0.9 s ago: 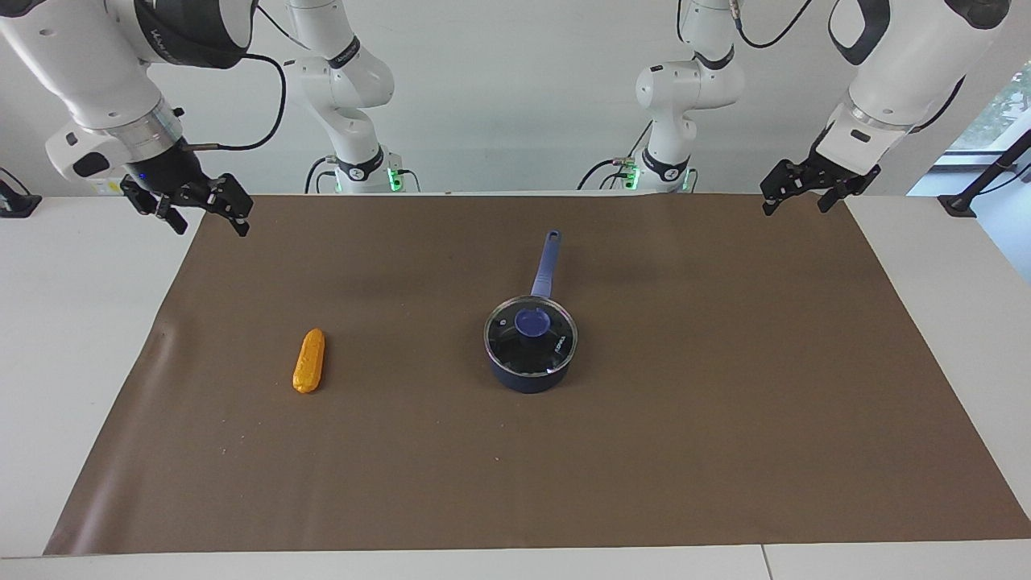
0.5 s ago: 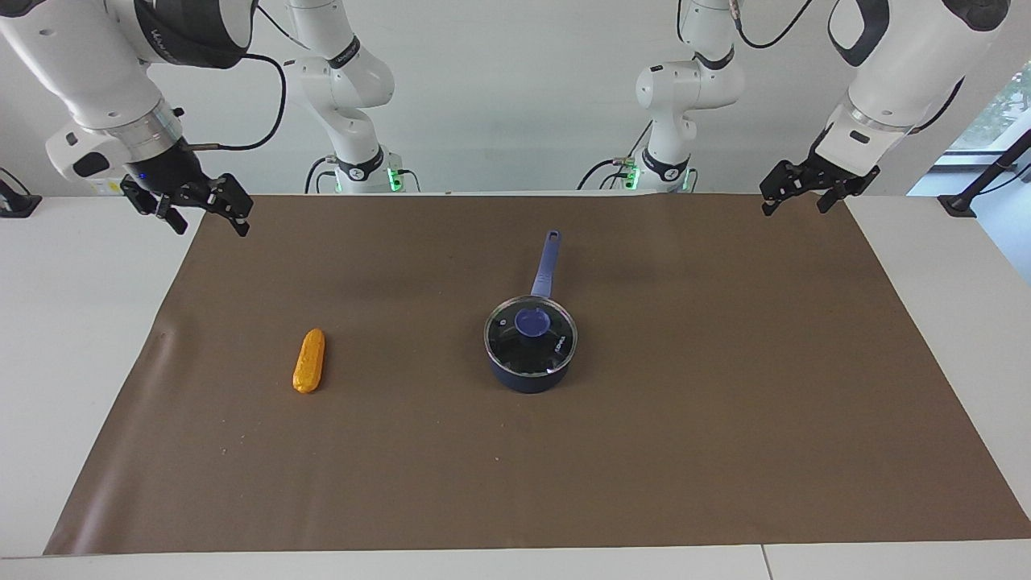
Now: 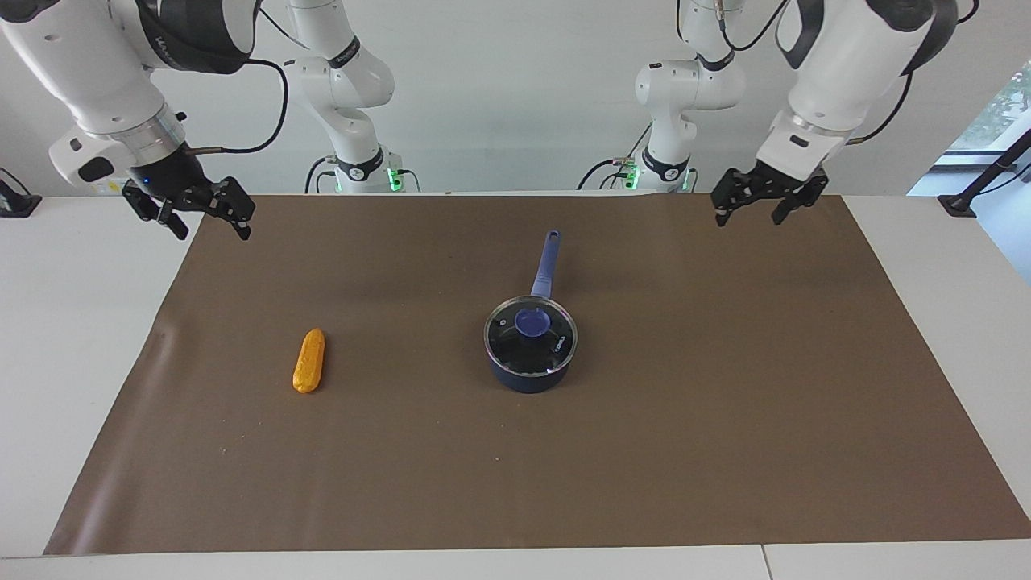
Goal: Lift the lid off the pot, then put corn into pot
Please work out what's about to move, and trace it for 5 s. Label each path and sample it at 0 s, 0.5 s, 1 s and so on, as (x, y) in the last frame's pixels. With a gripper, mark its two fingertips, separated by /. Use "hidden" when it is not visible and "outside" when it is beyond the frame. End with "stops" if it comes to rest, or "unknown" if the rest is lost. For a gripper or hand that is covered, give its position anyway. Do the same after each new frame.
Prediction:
yellow corn cob: (309, 361) (309, 361) (309, 361) (311, 361) (314, 360) (316, 354) (325, 354) (332, 356) (428, 329) (528, 327) (530, 341)
glass lid with blue knob: (530, 335) (530, 335) (530, 335) (530, 335) (530, 335) (530, 335) (531, 334) (596, 319) (737, 327) (783, 333) (783, 333)
robot's left gripper: (721, 222)/(773, 220) (553, 287)/(603, 287) (514, 319)/(563, 319) (513, 325)/(561, 326) (508, 327)/(555, 327) (513, 329)/(549, 329) (516, 327)/(549, 328) (562, 308)/(598, 305) (742, 322)/(777, 317) (778, 331)/(806, 326) (780, 331)/(808, 327)
robot's right gripper: (186, 235)/(244, 236) (239, 306)/(290, 304) (286, 346)/(328, 345) (296, 354)/(326, 353) (311, 351)/(330, 350) (312, 339)/(332, 339) (320, 341)/(339, 340) (320, 341)/(339, 341) (416, 317)/(437, 316) (528, 319)/(547, 319) (522, 334)/(540, 335)

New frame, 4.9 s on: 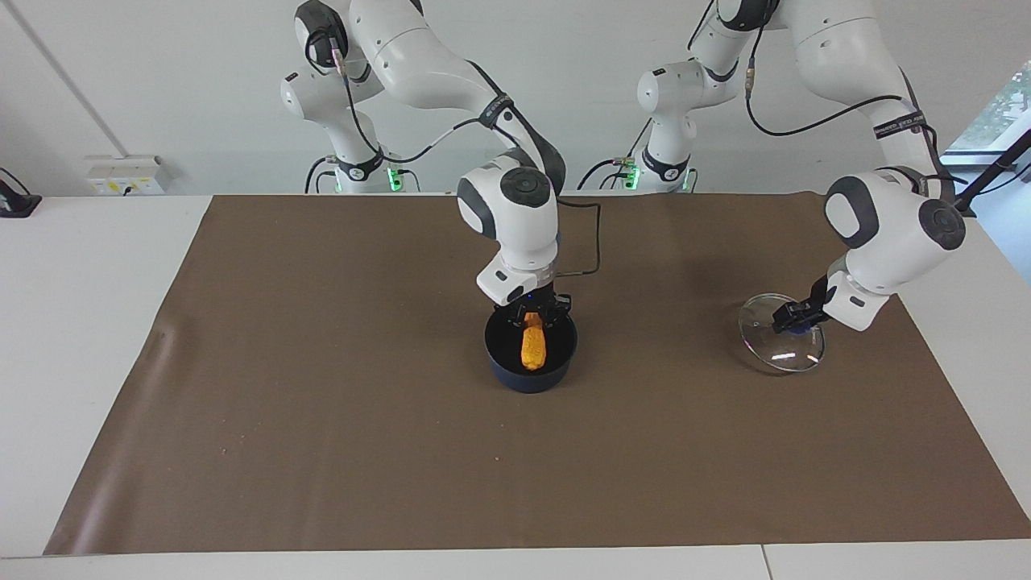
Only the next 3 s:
yellow corn cob: (533, 340) (519, 346) (520, 353) stops
robot's left gripper: (780, 331)/(807, 326) (779, 335)/(807, 332) (775, 337)/(809, 336) (784, 326)/(829, 326) (785, 263)/(839, 261) (767, 232)/(818, 228) (767, 223)/(819, 220)
robot's right gripper: (524, 332)/(543, 333) (508, 339)/(533, 341) (476, 321)/(525, 325) (318, 265)/(378, 267) (238, 224)/(298, 225) (213, 218)/(274, 219) (212, 224)/(273, 225)

